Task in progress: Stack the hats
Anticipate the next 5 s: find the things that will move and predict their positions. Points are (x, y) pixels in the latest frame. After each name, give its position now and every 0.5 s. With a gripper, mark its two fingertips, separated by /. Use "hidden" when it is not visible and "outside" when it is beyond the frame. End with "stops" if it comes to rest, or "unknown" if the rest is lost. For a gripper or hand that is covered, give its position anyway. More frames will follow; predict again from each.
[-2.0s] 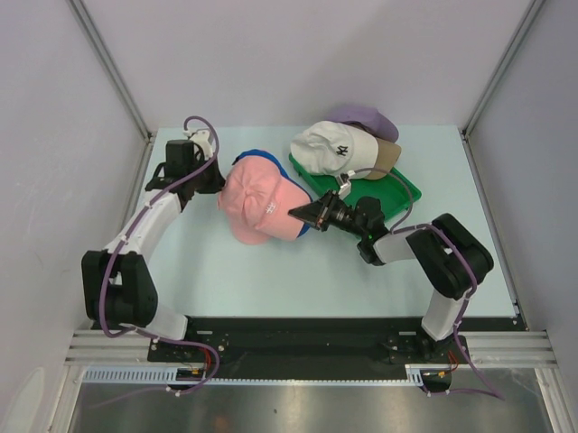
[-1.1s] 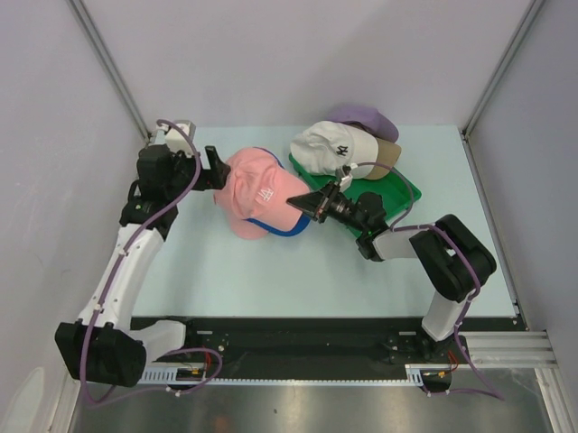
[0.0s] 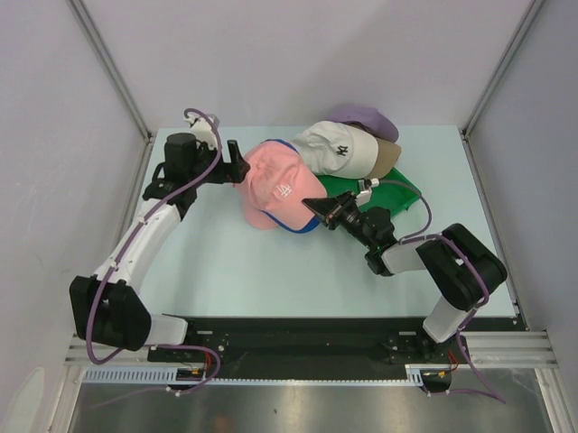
pink LA cap: (280, 184) (292, 180) (296, 182) (296, 182) (295, 184) (295, 187) (297, 187) (297, 186) (297, 186) (299, 184) (297, 181)
blue cap: (284, 186) (294, 182) (297, 184) (296, 185) (296, 186) (298, 187) (299, 187) (299, 187) (299, 187) (299, 186) (296, 183)
plain pink cap: (272, 188) (283, 182) (287, 182) (286, 182) (287, 182) (289, 182) (289, 182) (289, 182) (289, 182) (288, 182) (285, 178)
robot's left gripper: (221, 164)/(248, 166) (215, 163)/(243, 165) (214, 164)/(243, 165) (214, 164)/(243, 165) (231, 162)/(260, 167) (270, 154)/(298, 162) (273, 155)/(300, 165) (271, 157)/(299, 167) (270, 155)/(298, 166) (268, 158)/(296, 170) (265, 160)/(293, 171)
robot's right gripper: (305, 201)/(305, 201) (314, 200)/(314, 200) (319, 204)/(319, 204) (317, 206)/(317, 206) (307, 207)/(307, 207) (304, 216)/(309, 225) (325, 205)/(341, 212) (317, 168)/(330, 166) (310, 161)/(321, 158) (314, 159)/(315, 158) (317, 156)/(318, 156)

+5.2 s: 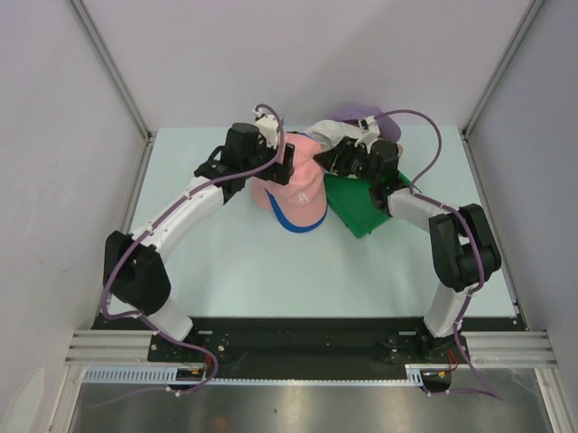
pink LA cap: (296, 180) (293, 177) (293, 177) (286, 176) (277, 176) (270, 176) (270, 177) (267, 177) (260, 178) stops
blue cap: (294, 182) (293, 180) (293, 180) (287, 179) (280, 179) (275, 180) (275, 180) (274, 181) (270, 183) stops
plain pink cap: (284, 177) (283, 174) (283, 173) (280, 171) (276, 168) (271, 167) (271, 167) hidden hidden (274, 170) (274, 170)
robot's left gripper: (264, 160)/(292, 170) (257, 158)/(285, 166) (253, 148)/(282, 157) (256, 150)/(285, 158) (251, 155)/(280, 162) (238, 151)/(269, 157) (230, 151)/(262, 156) (222, 158)/(253, 160) (215, 158)/(246, 159) (203, 161)/(236, 162) (200, 176)/(233, 178)
robot's right gripper: (316, 157)/(323, 158) (324, 164)/(345, 166) (353, 162)/(375, 167) (322, 189)/(345, 193) (294, 195)/(318, 193) (279, 211)/(301, 206) (321, 174)/(347, 174) (307, 175)/(331, 176) (280, 191)/(303, 187) (283, 211)/(307, 206) (297, 178)/(321, 173)

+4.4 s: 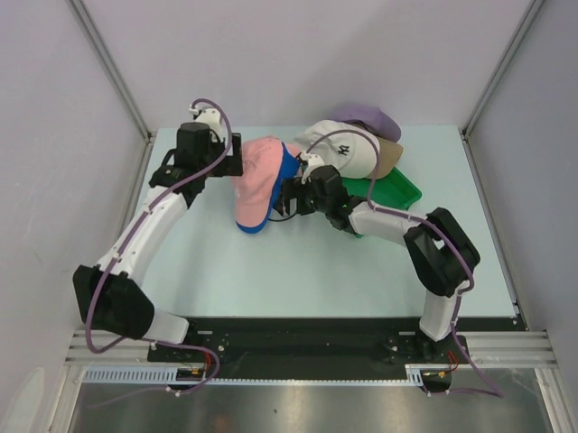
pink LA cap: (256, 179) (256, 179) (257, 179) (257, 179) (257, 179) (256, 179) (254, 179) (250, 179) (238, 180) (232, 190) (235, 198)
robot's left gripper: (208, 160)/(240, 161) (198, 172)/(231, 174) (202, 176)/(234, 178) (204, 176)/(236, 179) (204, 176)/(236, 179) (205, 176)/(237, 180) (206, 176)/(238, 180) (205, 176)/(237, 179) (203, 175)/(235, 183) (200, 189)/(229, 197) (222, 193)/(224, 193)
robot's right gripper: (276, 206)/(299, 201) (303, 192)/(329, 188) (273, 163)/(290, 160) (268, 162)/(283, 160) (267, 161)/(281, 160) (266, 158)/(282, 156) (269, 156)/(275, 156) (267, 156)/(267, 156) (238, 162)/(238, 162) (230, 164)/(230, 164) (231, 168)/(231, 168)

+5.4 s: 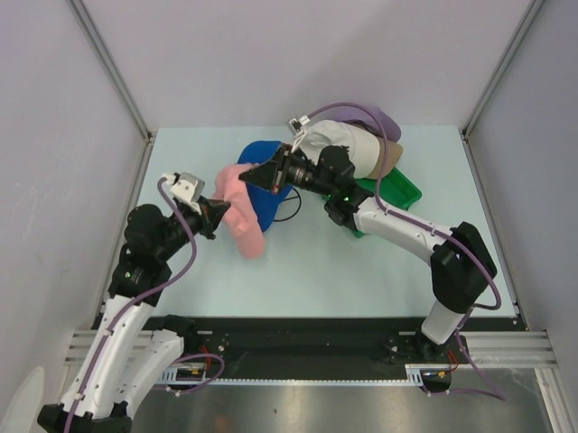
pink LA cap: (238, 207) (248, 214) (250, 221) (254, 222) (239, 214) (240, 213) (246, 214) (251, 213) (253, 213) (243, 213) (244, 215)
robot's left gripper: (229, 202)/(229, 202) (235, 206)/(235, 206) (237, 209)/(237, 209) (240, 209)/(240, 209) (226, 202)/(226, 202) (227, 205)/(227, 205) (234, 208)/(234, 208) (232, 206)/(232, 206) (232, 205)/(232, 205) (228, 203)/(228, 203) (226, 202)/(226, 202)
robot's right gripper: (241, 176)/(241, 176) (251, 190)/(252, 186) (240, 201)/(241, 195) (245, 204)/(245, 204) (271, 201)/(271, 200) (261, 211)/(268, 203) (245, 218)/(251, 210) (252, 209)/(254, 202) (252, 206)/(253, 203) (250, 217)/(250, 215) (258, 212)/(261, 202)

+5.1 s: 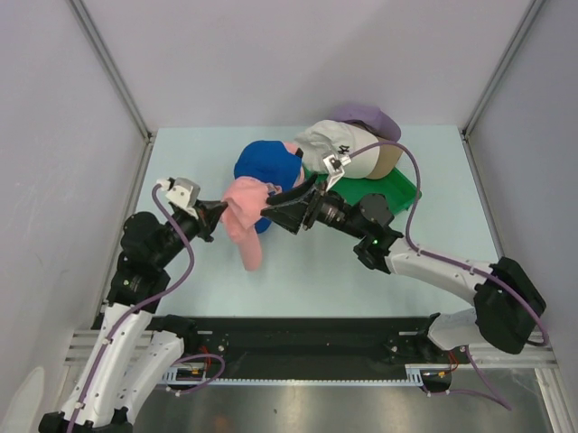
pink LA cap: (245, 216) (240, 197) (226, 177) (236, 174) (242, 177) (244, 175) (236, 174) (242, 157) (227, 145) (242, 142) (258, 156)
robot's left gripper: (226, 202)/(226, 202) (221, 183)/(221, 183) (210, 162)/(210, 162) (214, 156)/(214, 156) (220, 156)/(220, 156) (225, 160)/(225, 160) (212, 161)/(212, 161) (166, 166)/(199, 161) (129, 180)/(168, 168) stops
robot's right gripper: (261, 211)/(266, 199) (259, 223)/(272, 212) (239, 252)/(256, 233) (237, 239)/(257, 219) (233, 244)/(253, 220) (245, 228)/(253, 219) (254, 225)/(254, 225) (263, 191)/(263, 191) (245, 168)/(245, 168) (261, 157)/(261, 157) (278, 179)/(278, 179)

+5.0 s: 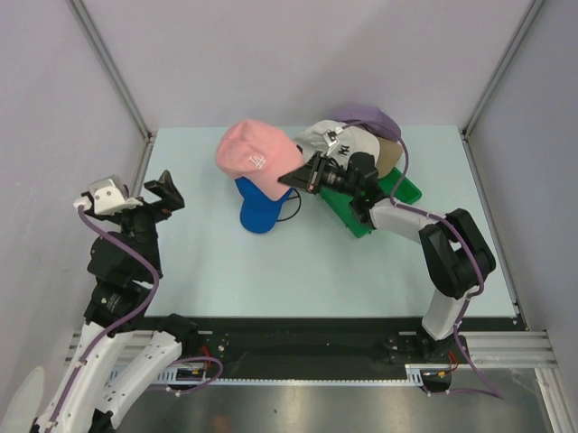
pink LA cap: (258, 157) (275, 157) (290, 163) (298, 170) (298, 172) (295, 173) (293, 176) (288, 180) (281, 187) stops
blue cap: (266, 183) (272, 182) (280, 180) (284, 180) (284, 181) (284, 180) (282, 180) (280, 181) (275, 185) stops
robot's left gripper: (127, 183)/(166, 170) (154, 170)/(193, 163) (204, 149)/(239, 148) (247, 130)/(281, 133) (268, 131)/(298, 137) (267, 131)/(298, 138) (267, 130)/(298, 137) (269, 134)/(299, 142) (264, 146)/(294, 155) (265, 152)/(293, 164) (261, 137)/(292, 150)
robot's right gripper: (280, 179)/(280, 179) (296, 178)/(296, 178) (309, 189)/(309, 189) (316, 197)/(316, 197) (318, 196)/(321, 204) (312, 199)/(312, 199) (315, 211)/(315, 211) (298, 214)/(298, 214) (279, 233)/(287, 241) (313, 209)/(330, 212) (358, 153)/(382, 158)

